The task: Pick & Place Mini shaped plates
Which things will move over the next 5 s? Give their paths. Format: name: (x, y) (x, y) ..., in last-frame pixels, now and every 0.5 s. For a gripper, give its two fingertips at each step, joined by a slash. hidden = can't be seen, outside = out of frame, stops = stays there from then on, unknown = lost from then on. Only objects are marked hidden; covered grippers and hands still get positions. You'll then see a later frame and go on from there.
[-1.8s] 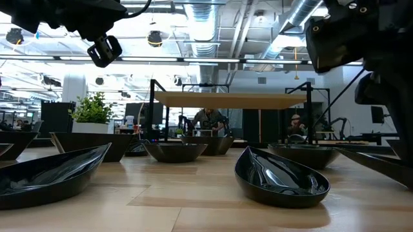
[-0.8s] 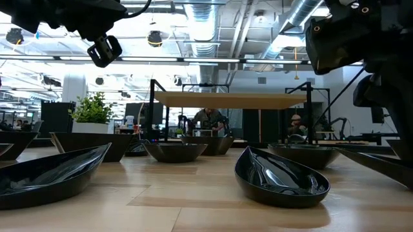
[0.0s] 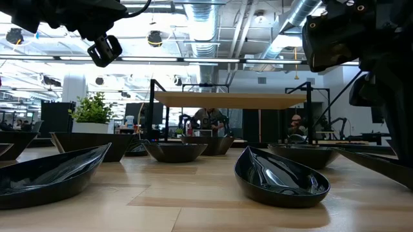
black teardrop mini plate: (395, 169) (395, 169) (395, 169) (395, 169) (395, 169) (395, 169) (395, 169) (392, 166) (388, 160) (383, 153) (316, 91)
robot's right gripper: outside/(412, 166) outside/(409, 166) (406, 164)/(398, 165) (411, 164)/(401, 165) outside outside/(412, 172) outside outside outside (412, 161)/(412, 161) (362, 100)/(362, 100)

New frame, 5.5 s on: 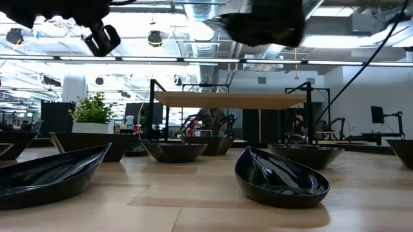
black teardrop mini plate: (248, 28) (206, 27) (228, 64) (244, 72) (259, 79) (265, 82) (266, 85) (267, 90) stops
robot's left gripper: outside outside outside outside outside outside outside outside outside (141, 19)/(140, 18) (131, 30)/(131, 29)
robot's right gripper: (244, 45)/(244, 45) (209, 37)/(209, 38) (232, 69)/(232, 69) (259, 81)/(259, 81) (270, 84)/(270, 84) (267, 86)/(267, 86) (268, 87)/(269, 87) (270, 92)/(271, 92) (268, 89)/(270, 90) (251, 32)/(253, 34) outside

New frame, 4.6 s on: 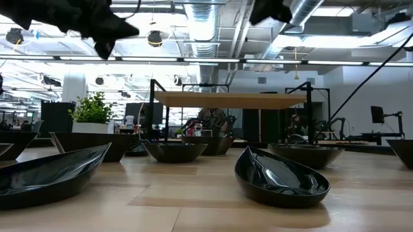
robot's left gripper: (138, 35)/(138, 34) (128, 27)/(128, 25) (114, 13)/(112, 12) (113, 11)/(112, 9) (114, 9)/(112, 8) (116, 7)/(115, 5) (111, 10)/(110, 8) (103, 8)/(98, 2) (109, 35)/(98, 23) (111, 30)/(101, 18) (113, 27)/(102, 15)
robot's right gripper: (249, 21)/(251, 24) outside (253, 14)/(257, 21) outside outside (271, 9)/(270, 9) (287, 24)/(286, 31) outside/(265, 23) (283, 45)/(281, 78) (282, 86)/(283, 108) (276, 118)/(278, 136)

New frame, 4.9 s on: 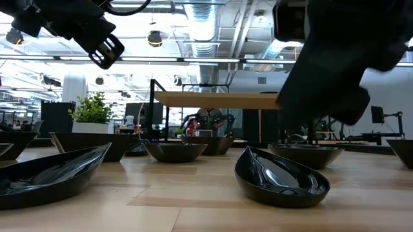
robot's left gripper: (112, 28)/(102, 16) (113, 26)/(103, 14) (113, 25)/(103, 13) (114, 23)/(104, 11) (115, 22)/(104, 9) (115, 21)/(105, 9) (116, 20)/(105, 7) (116, 19)/(106, 6) (116, 18)/(106, 5) (117, 15)/(107, 2) (118, 14)/(107, 1)
robot's right gripper: (280, 106)/(282, 125) (275, 135)/(278, 151) (283, 149)/(287, 162) (283, 149)/(287, 162) (281, 144)/(286, 159) (282, 142)/(286, 157) (277, 145)/(282, 158) (277, 135)/(282, 151) (285, 151)/(289, 163) (322, 167)/(322, 176) (353, 199)/(350, 207)

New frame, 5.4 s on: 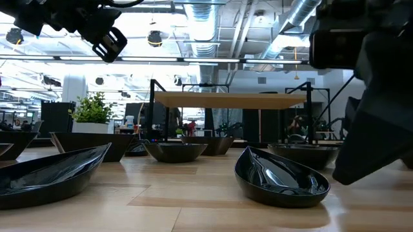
black teardrop mini plate: (281, 179) (281, 179) (279, 178) (277, 177) (275, 177) (275, 179) (275, 180) (265, 166) (238, 129) (179, 93) (168, 72)
robot's right gripper: (347, 163)/(342, 176) (302, 131)/(302, 147) (272, 127)/(276, 140) (270, 127)/(275, 140) (271, 164)/(276, 174) (272, 165)/(276, 174) (266, 157)/(269, 164) (264, 156)/(264, 157) (244, 131)/(244, 131) (169, 89)/(169, 89) (166, 69)/(166, 69)

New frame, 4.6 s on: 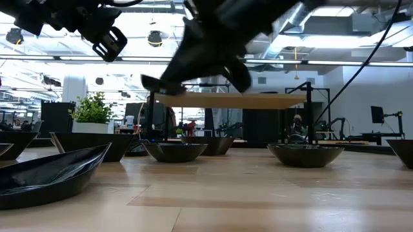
black teardrop mini plate: (163, 86) (169, 68) (187, 54) (209, 43) (234, 40) (251, 44) (259, 51) (265, 58) (271, 65) (272, 74) (269, 83)
robot's left gripper: (118, 12)/outside (119, 11)/outside (119, 10)/outside (119, 9)/outside (119, 9)/outside (119, 8)/outside (120, 7)/outside (123, 8)/outside (124, 5)/outside stops
robot's right gripper: (162, 82)/(162, 82) (166, 64)/(166, 64) (186, 53)/(186, 53) (209, 44)/(209, 44) (234, 43)/(234, 43) (251, 48)/(251, 48) (256, 51)/(256, 51) (268, 32)/(268, 32) (271, 62)/(271, 62) (265, 79)/(265, 79) (264, 81)/(264, 81)

